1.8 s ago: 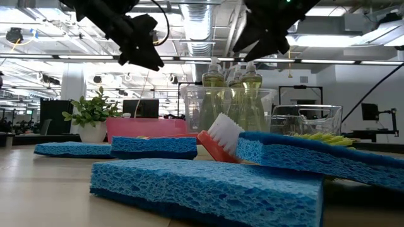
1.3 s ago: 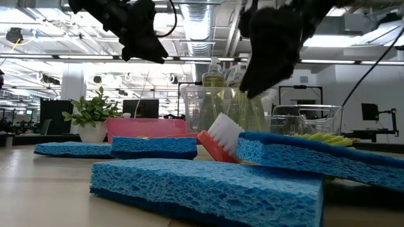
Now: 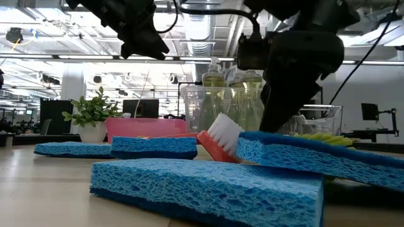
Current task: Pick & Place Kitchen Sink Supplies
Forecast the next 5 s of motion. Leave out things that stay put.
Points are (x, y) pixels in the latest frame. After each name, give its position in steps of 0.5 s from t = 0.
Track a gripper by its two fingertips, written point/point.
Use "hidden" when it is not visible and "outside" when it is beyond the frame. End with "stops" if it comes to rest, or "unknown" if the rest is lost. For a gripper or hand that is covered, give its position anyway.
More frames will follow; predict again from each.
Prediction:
left gripper: (164, 60)/(169, 52) (164, 60)/(169, 52) (164, 60)/(169, 52) (164, 60)/(169, 52) (164, 60)/(169, 52) (164, 60)/(169, 52) (166, 57)/(170, 49) (173, 44)/(177, 35) (180, 31)/(183, 20) (184, 13)/(184, 7) (184, 0)/(183, 0)
right gripper: (259, 131)/(264, 137) (257, 139)/(270, 146) (263, 144)/(271, 150) (254, 134)/(258, 139) (248, 139)/(253, 143) (254, 145)/(261, 149) (254, 127)/(259, 131) (240, 74)/(245, 76) (226, 21)/(231, 22) outside outside

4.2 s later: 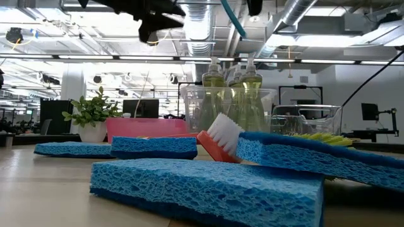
teal dish brush: (229, 10) hidden hidden hidden hidden hidden hidden hidden hidden hidden (163, 6)
left gripper: (183, 25)/(186, 15) (184, 4)/(183, 2) outside outside outside outside outside outside outside outside (169, 8)/(167, 1)

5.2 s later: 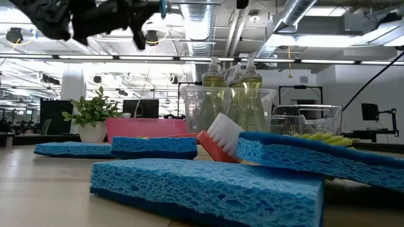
lime green dish brush: (268, 145) (268, 145) (268, 145) (268, 145) (268, 145) (268, 145) (268, 145) (268, 145) (268, 145) (266, 145) (254, 143)
left gripper: (169, 8)/(167, 1) (161, 39)/(160, 33) (152, 70)/(153, 64) (150, 82)/(152, 75) (151, 81)/(153, 73) (148, 63)/(145, 52) (137, 50)/(130, 39) (134, 77)/(132, 66) (128, 131)/(136, 122) (128, 152)/(136, 144) (127, 148)/(131, 142)
right gripper: outside outside (210, 0)/(212, 0) (207, 1)/(209, 0) (203, 4)/(205, 0) (208, 15)/(212, 0) (216, 21)/(221, 0) outside outside outside outside

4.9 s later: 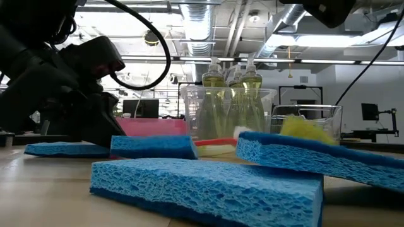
red dish brush with white bristles: (201, 142) (203, 138) (211, 141) (219, 144) (222, 145) (223, 147) (223, 150) (224, 141) (226, 101) (216, 38) (172, 1)
lime green dish brush: (258, 143) (240, 144) (238, 144) stops
blue sponge: (153, 148) (144, 146) (143, 150) (143, 154) (143, 156) (143, 156) (143, 156) (146, 153) (153, 143) (153, 156) (153, 158)
blue sponge: (211, 192) (224, 202) (223, 203) (221, 205) (221, 206) stops
left gripper: (128, 151)/(131, 144) (125, 136)/(128, 132) (133, 126)/(134, 120) (140, 117)/(139, 109) (146, 121)/(147, 114) (145, 140)/(150, 133) (142, 155)/(148, 147) (153, 149)/(154, 144) (170, 115)/(171, 109) (186, 52)/(187, 46) (160, 10)/(160, 6)

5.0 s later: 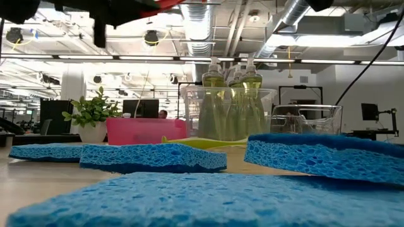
red dish brush with white bristles: (172, 1) (143, 38) (140, 91) hidden hidden hidden hidden hidden hidden hidden hidden
lime green dish brush: (235, 143) (235, 143) (235, 143) (235, 143) (235, 143) (235, 143) (235, 144) (238, 144) (241, 144) (234, 143) (229, 115)
left gripper: (160, 10)/(160, 6) (133, 44)/(130, 38) (142, 59)/(140, 56) (145, 71)/(145, 68) (144, 80)/(145, 76) (143, 89)/(145, 85) (143, 91)/(145, 87) stops
right gripper: outside (237, 3)/(234, 0) (225, 23)/(216, 6) (220, 56)/(211, 36) (218, 98)/(215, 81) (217, 139)/(219, 126) (218, 151)/(223, 142) (219, 151)/(223, 145) (219, 151)/(223, 148) (216, 151)/(220, 149) (213, 123)/(217, 121)

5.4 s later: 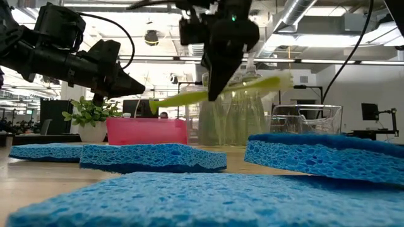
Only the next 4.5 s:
lime green dish brush: (224, 92) (211, 67) (198, 43) (184, 18) (183, 17) (189, 20) (196, 22) (200, 23) (195, 21) (193, 18)
left gripper: (143, 93)/(145, 89) (150, 71)/(149, 62) (157, 48)/(154, 36) (164, 25)/(158, 9) (163, 25)/(156, 8) (162, 27)/(155, 11) (161, 29)/(155, 15) (158, 28)/(154, 16) (151, 17)/(151, 7) (146, 9)/(148, 2)
right gripper: (210, 101)/(214, 98) (192, 73)/(196, 68) (174, 45)/(178, 38) (156, 16)/(160, 9) (154, 14)/(158, 6) (164, 19)/(168, 12) (173, 23)/(177, 17) (180, 26)/(183, 21) (175, 22)/(178, 16) (172, 20)/(175, 13)

